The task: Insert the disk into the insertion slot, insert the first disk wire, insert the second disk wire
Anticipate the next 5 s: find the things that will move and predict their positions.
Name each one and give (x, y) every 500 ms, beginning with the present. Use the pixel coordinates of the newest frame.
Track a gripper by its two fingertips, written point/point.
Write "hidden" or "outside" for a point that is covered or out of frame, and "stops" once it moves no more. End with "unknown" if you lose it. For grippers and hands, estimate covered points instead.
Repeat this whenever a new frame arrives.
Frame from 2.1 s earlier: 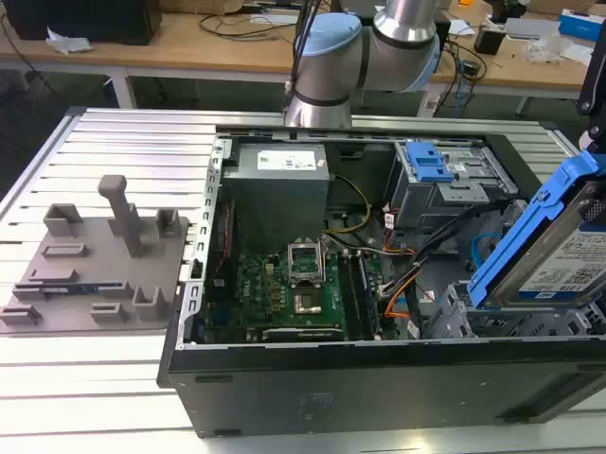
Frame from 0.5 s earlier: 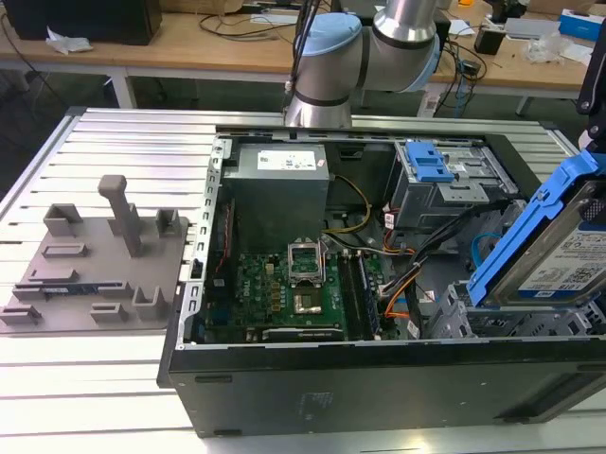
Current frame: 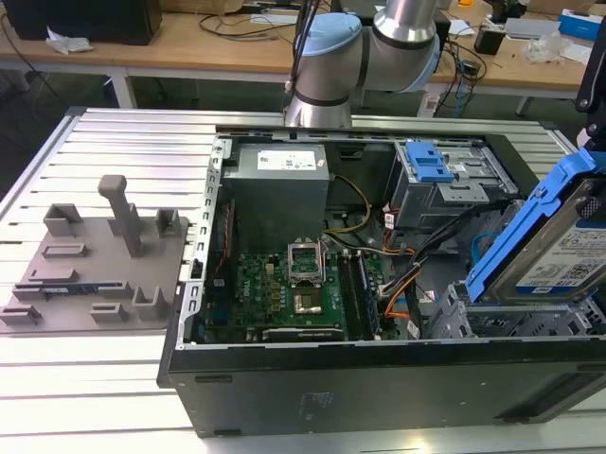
hard drive in blue caddy: (578, 236) (574, 232) (574, 231) (577, 233) (582, 235) (583, 236) (583, 236) (582, 234) (578, 231) (573, 226) (569, 222)
gripper: (573, 184)/(594, 212) (571, 182)/(592, 210) (571, 182)/(592, 210) (574, 184)/(595, 212) (576, 186)/(597, 214) (577, 187)/(598, 215) (577, 187)/(598, 215) (576, 187)/(597, 215) (572, 182)/(592, 209) (566, 177)/(585, 203) (561, 174)/(579, 200)

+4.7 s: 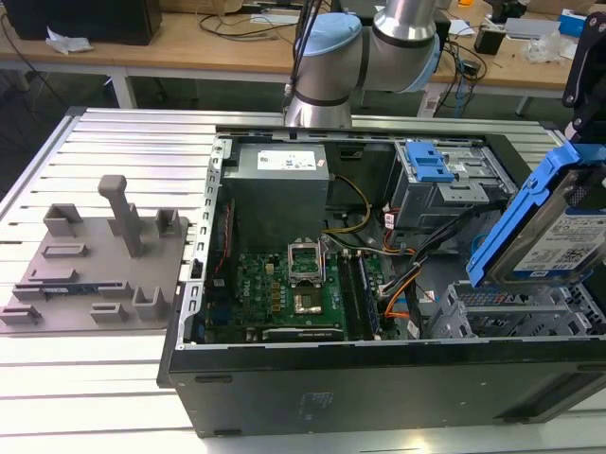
hard drive in blue caddy: (571, 224) (568, 221) (567, 222) (567, 223) (566, 225) (564, 229) (562, 232) (560, 236) (557, 239) (553, 244) (550, 249)
gripper: (564, 176)/(583, 202) (559, 174)/(578, 199) (558, 175)/(577, 200) (558, 175)/(577, 201) (558, 178)/(576, 204) (557, 182)/(576, 208) (555, 186)/(573, 211) (551, 192)/(568, 218) (548, 197)/(566, 222) (546, 201)/(562, 226) (541, 208)/(557, 234)

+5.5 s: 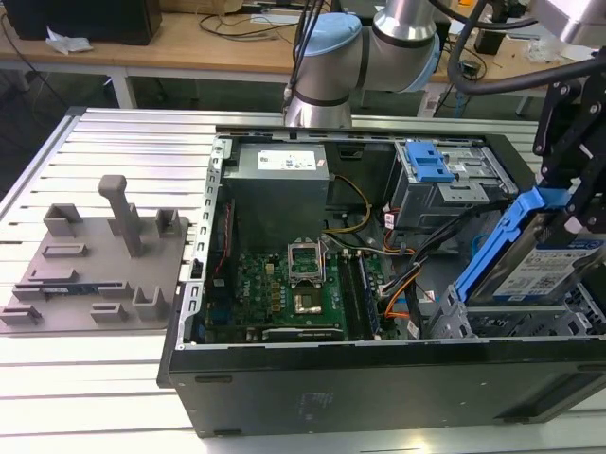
hard drive in blue caddy: (545, 253) (541, 259) (535, 264) (521, 281) (492, 313) (486, 320) stops
gripper: (536, 215)/(551, 241) (531, 222)/(546, 248) (526, 230)/(540, 255) (520, 238)/(534, 263) (516, 234)/(536, 272) (516, 234)/(536, 272) (516, 234)/(536, 272) (516, 234)/(536, 272) (514, 230)/(534, 267) (511, 227)/(532, 261) (505, 218)/(527, 248)

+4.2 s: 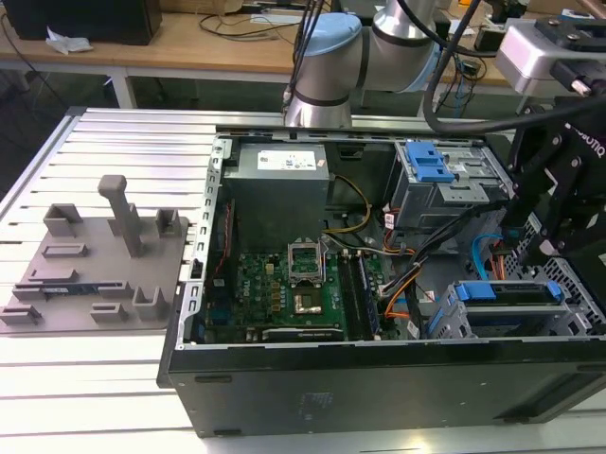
gripper: (511, 226)/(531, 262) (510, 226)/(532, 259) (503, 213)/(524, 242) (492, 195)/(512, 220) (496, 188)/(515, 211) (506, 191)/(524, 215) (508, 194)/(526, 216) (519, 200)/(539, 220) (528, 205)/(549, 224) (534, 211)/(551, 225) (531, 213)/(546, 227)

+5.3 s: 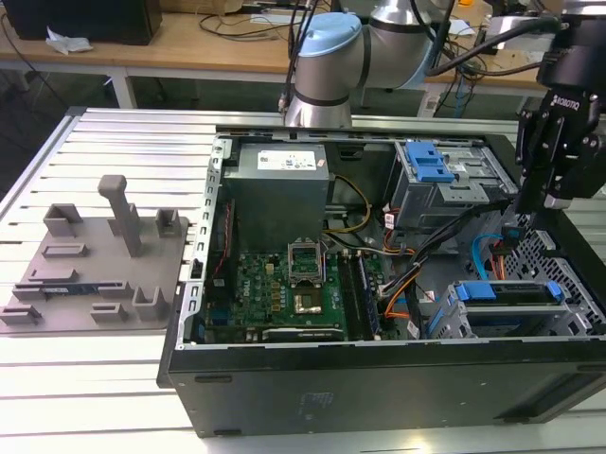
gripper: (527, 213)/(541, 227) (515, 206)/(527, 218) (512, 212)/(524, 224) (513, 216)/(525, 228) (513, 220)/(526, 233) (516, 221)/(529, 233) (517, 222)/(529, 234) (513, 222)/(525, 234) (512, 222)/(523, 234) stops

